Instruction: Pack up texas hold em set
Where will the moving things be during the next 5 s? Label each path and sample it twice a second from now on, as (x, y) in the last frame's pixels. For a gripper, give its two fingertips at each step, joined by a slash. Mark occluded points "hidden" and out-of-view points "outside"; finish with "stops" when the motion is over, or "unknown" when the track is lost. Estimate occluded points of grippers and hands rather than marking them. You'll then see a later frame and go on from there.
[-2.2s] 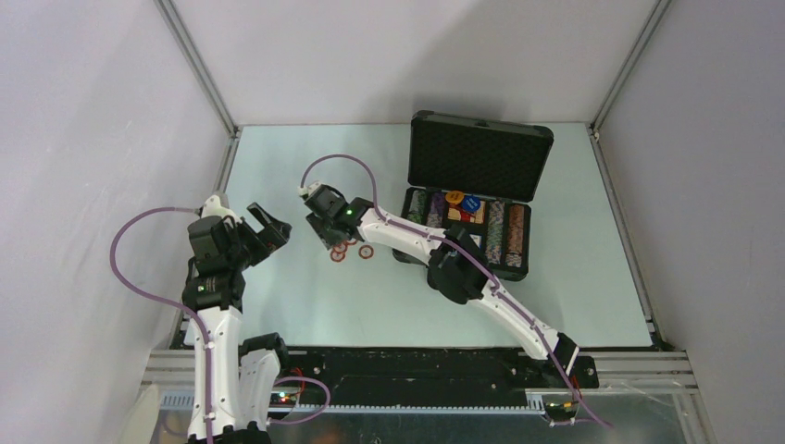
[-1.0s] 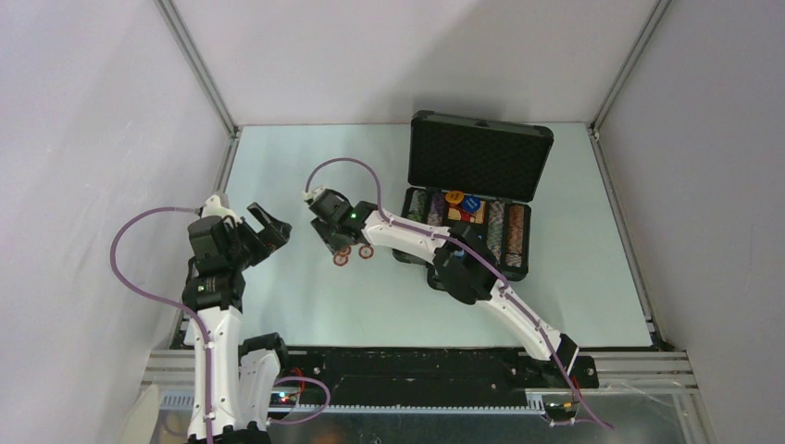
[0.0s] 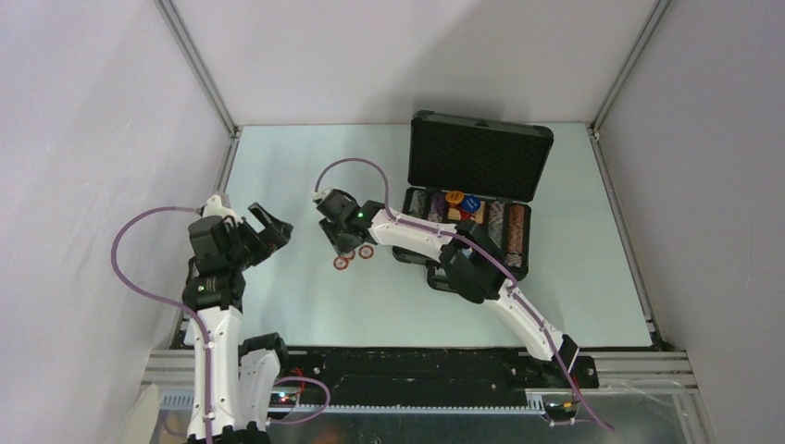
robot's left gripper: (263, 244)/(290, 226) (268, 243)/(293, 224) (289, 265)/(310, 243) (312, 265)/(320, 256) (324, 264)/(324, 264) (328, 263)/(328, 263) (330, 265)/(330, 265) stops
robot's right gripper: (341, 251)/(350, 245) (338, 253)/(354, 244) (348, 247)/(361, 243) (354, 246)/(363, 244) (357, 247)/(362, 246) (357, 249)/(361, 248) (355, 251)/(358, 250) (353, 252)/(356, 252) stops

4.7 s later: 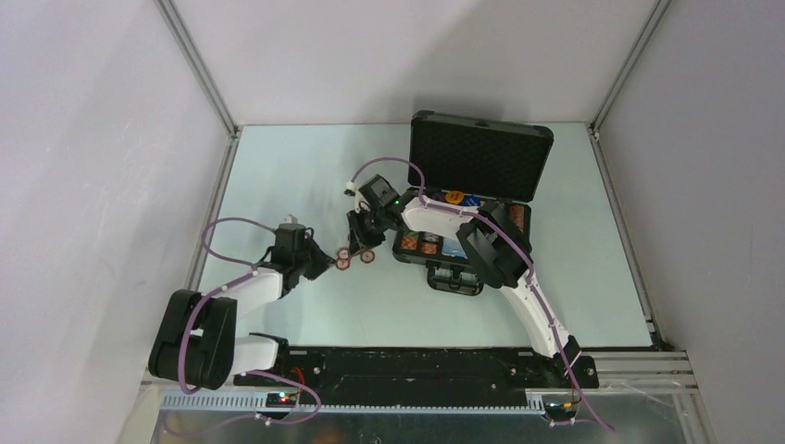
robot's right gripper: (350, 255)/(353, 255) (351, 255)/(353, 255) (353, 248)/(356, 247) (343, 235)/(347, 234) (336, 239)/(340, 237) (338, 243)/(342, 242) (340, 247)/(345, 245) (342, 250)/(346, 249) (345, 253)/(349, 252) (349, 249)/(354, 247) (343, 237)/(349, 234)

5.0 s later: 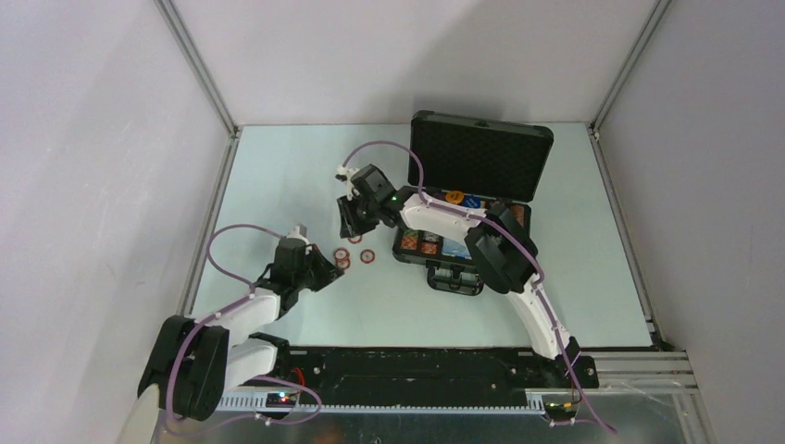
robot's left gripper: (342, 271)/(342, 271) (342, 272)/(342, 272) (342, 272)/(342, 272) (343, 272)/(343, 272) (343, 271)/(343, 271) (343, 271)/(343, 271) (343, 271)/(343, 271) (342, 270)/(342, 270) (326, 251)/(332, 248) (283, 234)/(303, 228) (259, 245)/(283, 238)
robot's right gripper: (342, 236)/(348, 233) (330, 245)/(337, 241) (336, 248)/(340, 246) (339, 250)/(342, 248) (342, 253)/(344, 251) (345, 254)/(348, 253) (349, 256)/(352, 254) (344, 238)/(349, 235) (350, 229)/(366, 223) (360, 245)/(377, 238) (364, 250)/(380, 243)

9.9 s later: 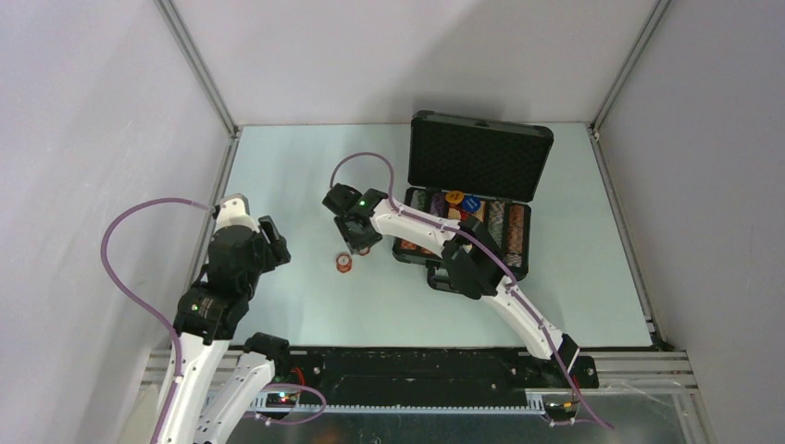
robot's right gripper: (359, 251)/(370, 245) (361, 249)/(371, 244) (360, 245)/(373, 238) (364, 239)/(381, 231) (361, 244)/(375, 237) (363, 244)/(373, 239) (363, 241)/(372, 236) (354, 240)/(370, 231) (346, 237)/(364, 228) stops

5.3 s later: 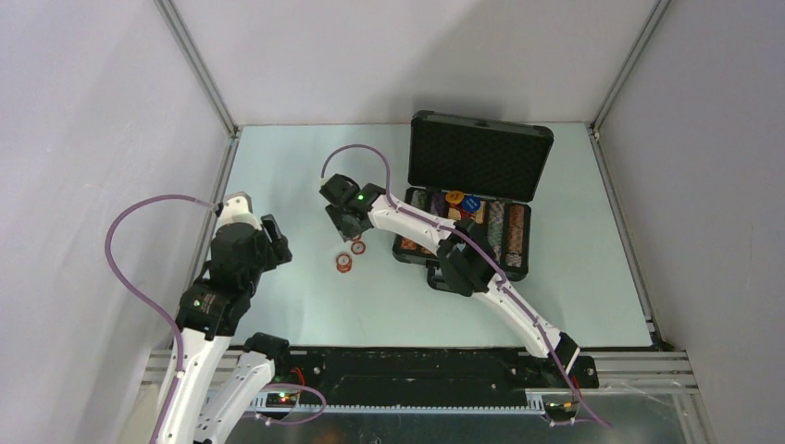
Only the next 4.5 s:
red poker chip: (355, 234) (354, 233) (354, 229) (350, 236) (345, 249) (323, 276) (270, 327) (264, 334) stops
robot's right gripper: (350, 237)/(361, 231) (352, 235)/(361, 229) (351, 223)/(360, 217) (352, 246)/(361, 240) (343, 259)/(352, 251) (337, 256)/(345, 249) (337, 258)/(347, 251) (337, 258)/(348, 250) (344, 247)/(361, 237) (350, 241)/(367, 233)

